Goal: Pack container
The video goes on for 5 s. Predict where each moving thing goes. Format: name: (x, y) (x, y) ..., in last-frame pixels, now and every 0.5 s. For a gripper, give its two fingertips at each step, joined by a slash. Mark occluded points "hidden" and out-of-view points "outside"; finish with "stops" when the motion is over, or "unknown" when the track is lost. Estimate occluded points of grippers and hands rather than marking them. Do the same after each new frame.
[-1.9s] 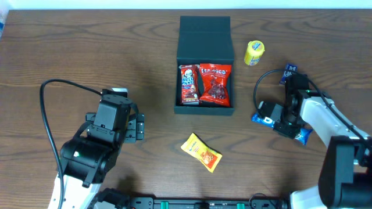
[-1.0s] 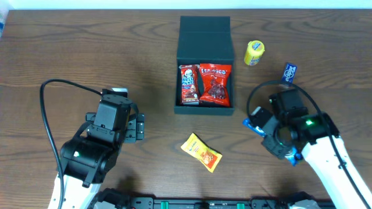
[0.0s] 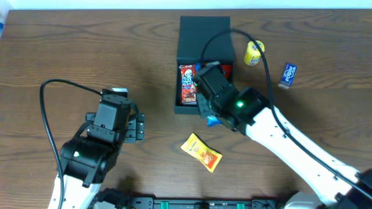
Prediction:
blue Oreo pack: (208, 95) (208, 86) (207, 84) (205, 83) (205, 86) (204, 89) (204, 92) (204, 94) stops
dark box with open lid: (205, 66) (205, 66) (205, 66) (205, 66) (204, 69) (204, 73) (204, 74) stops
red Hello Panda pack: (189, 85) (189, 85) (189, 85) (189, 86) (189, 89) (188, 93) (189, 94) (189, 96) stops
red candy bag: (215, 85) (215, 85) (215, 85) (215, 86) (216, 89) (216, 93) (216, 94) stops
right gripper: (201, 101)/(217, 96) (200, 92)/(216, 90) (199, 87)/(214, 86) (198, 84)/(213, 83) (198, 87)/(212, 86) (197, 90)/(212, 88) (196, 91)/(213, 89) (195, 92)/(214, 89) (194, 93)/(215, 89) (207, 80)/(245, 75) (205, 91)/(247, 85)

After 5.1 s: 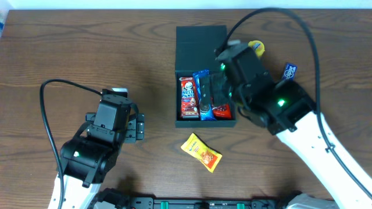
right gripper: (205, 93)/(248, 87) (196, 102)/(233, 91) (185, 105)/(216, 94) (186, 107)/(216, 95) (187, 108)/(216, 96) (190, 110)/(219, 96) (199, 113)/(230, 96) (197, 140)/(227, 120) (208, 159)/(234, 138) (208, 163)/(233, 142) (234, 126)/(270, 121)

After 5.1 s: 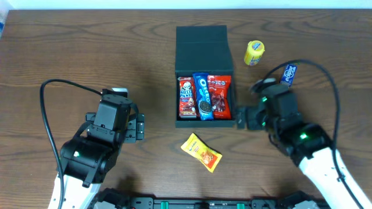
yellow candy bottle: (254, 53) (254, 53) (254, 53) (254, 53) (254, 53) (254, 53) (256, 53) (256, 53) (258, 56) (259, 60) (261, 63)
right gripper: (241, 117)/(280, 116) (243, 91)/(279, 92) (240, 83)/(273, 83) (243, 73)/(276, 75) (244, 66)/(276, 69) (242, 61)/(271, 63) (246, 62)/(265, 63) (246, 62)/(265, 63) (248, 66)/(266, 67) (249, 70)/(269, 72) (251, 75)/(271, 77)

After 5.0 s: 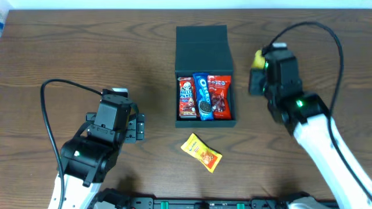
yellow candy bottle: (261, 63) (243, 83) (226, 102) (226, 108) stops
right gripper: (251, 75)/(271, 77) (235, 90)/(254, 90) (218, 105)/(237, 104) (219, 109)/(237, 108) (219, 109)/(237, 107) (219, 109)/(237, 107) (217, 109)/(238, 107) (227, 97)/(253, 96) (269, 79)/(308, 82) (292, 63)/(318, 74) (284, 65)/(311, 74)

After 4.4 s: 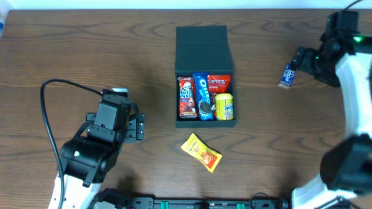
blue Eclipse mint tin: (288, 75) (288, 75) (288, 75) (288, 75) (288, 75) (288, 75) (288, 75) (288, 75) (279, 76) (268, 72) hidden
right gripper: (294, 63)/(320, 74) (286, 65)/(312, 74) (278, 67)/(305, 74) (275, 69)/(302, 75) (277, 70)/(300, 75) (280, 70)/(298, 75) (281, 71)/(297, 75) (282, 71)/(295, 74) (273, 73)/(286, 76) (261, 70)/(276, 72) (207, 82)/(221, 83)

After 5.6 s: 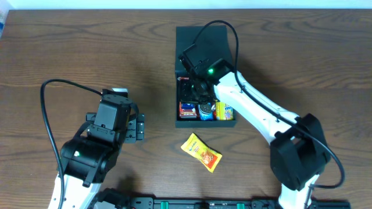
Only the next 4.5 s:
right gripper: (181, 93)/(195, 93) (179, 93)/(192, 93) (178, 93)/(195, 93) (183, 100)/(203, 94) (187, 106)/(212, 95) (192, 112)/(221, 96) (189, 148)/(215, 127) (195, 168)/(218, 142) (196, 172)/(216, 145) (194, 167)/(213, 141)

